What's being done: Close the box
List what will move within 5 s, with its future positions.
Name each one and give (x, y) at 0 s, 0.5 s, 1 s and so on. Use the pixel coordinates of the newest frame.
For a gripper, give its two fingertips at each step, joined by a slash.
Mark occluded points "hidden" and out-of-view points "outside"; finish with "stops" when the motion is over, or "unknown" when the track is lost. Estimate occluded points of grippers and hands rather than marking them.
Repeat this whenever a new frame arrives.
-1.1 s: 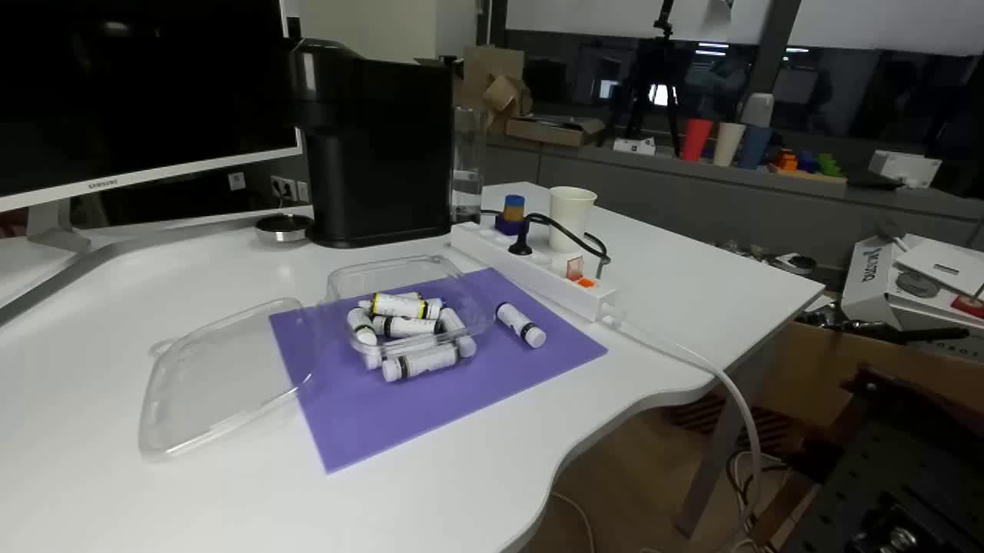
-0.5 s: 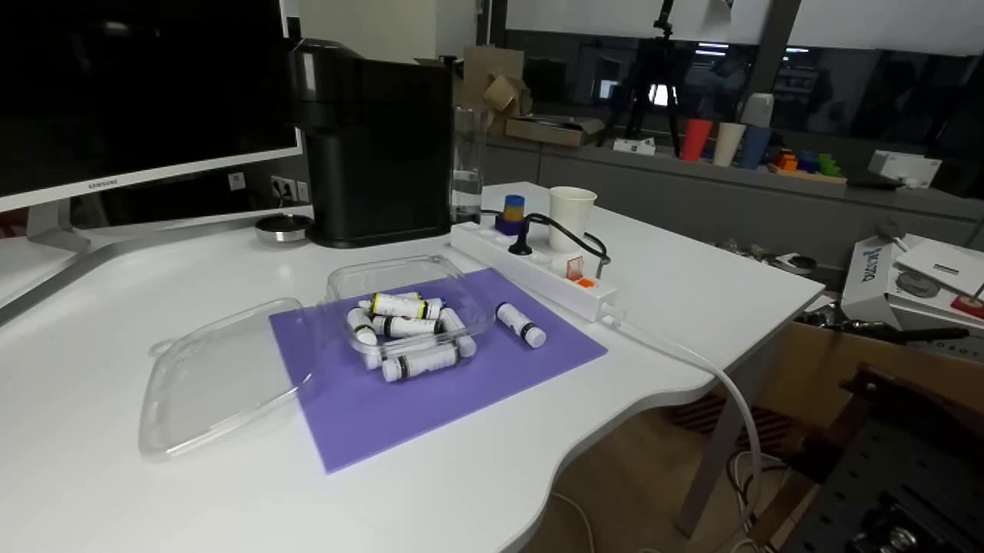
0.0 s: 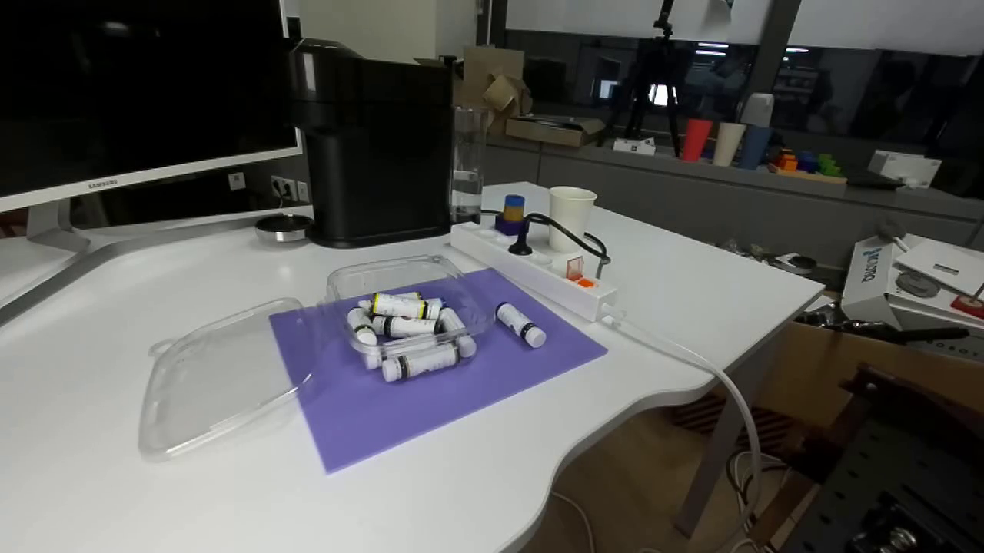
black two-finger robot gripper: outside outside outside (441, 118)/(494, 74) (418, 191)/(452, 122) (379, 248)/(416, 168) (378, 252)/(401, 165) (351, 324)/(368, 230) (327, 395)/(343, 296) (307, 423)/(322, 322) (284, 425)/(301, 325)

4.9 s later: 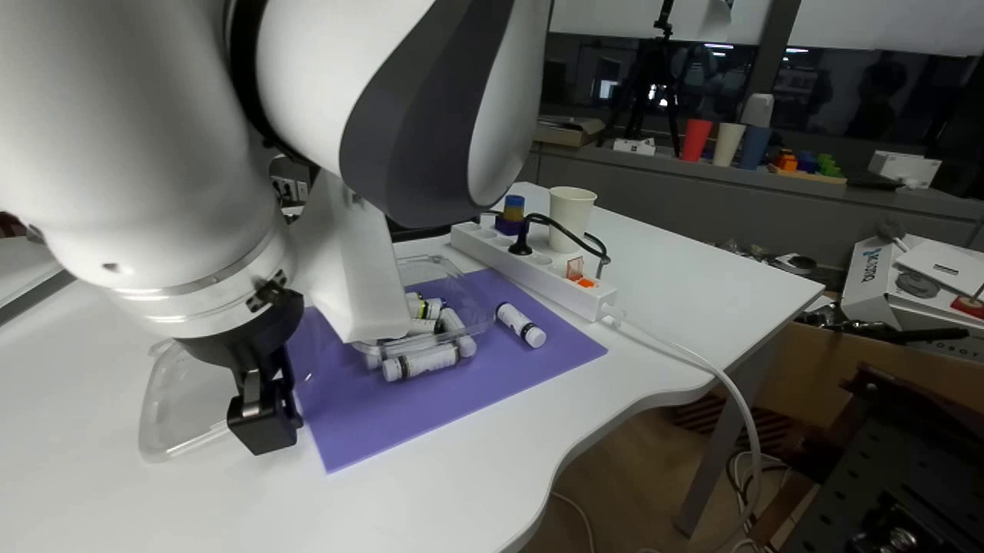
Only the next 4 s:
clear plastic hinged box lid: (228, 376) (221, 372) (206, 347) (223, 297) (257, 266) (300, 245) (342, 239) (386, 260) (401, 285)
black two-finger robot gripper: (291, 427)/(306, 327) (266, 419)/(286, 320) (237, 392)/(263, 298) (217, 326)/(257, 244) (242, 271)/(293, 194) (289, 221)/(349, 147) (336, 182)/(424, 124) (402, 197)/(492, 150) (430, 225)/(511, 202)

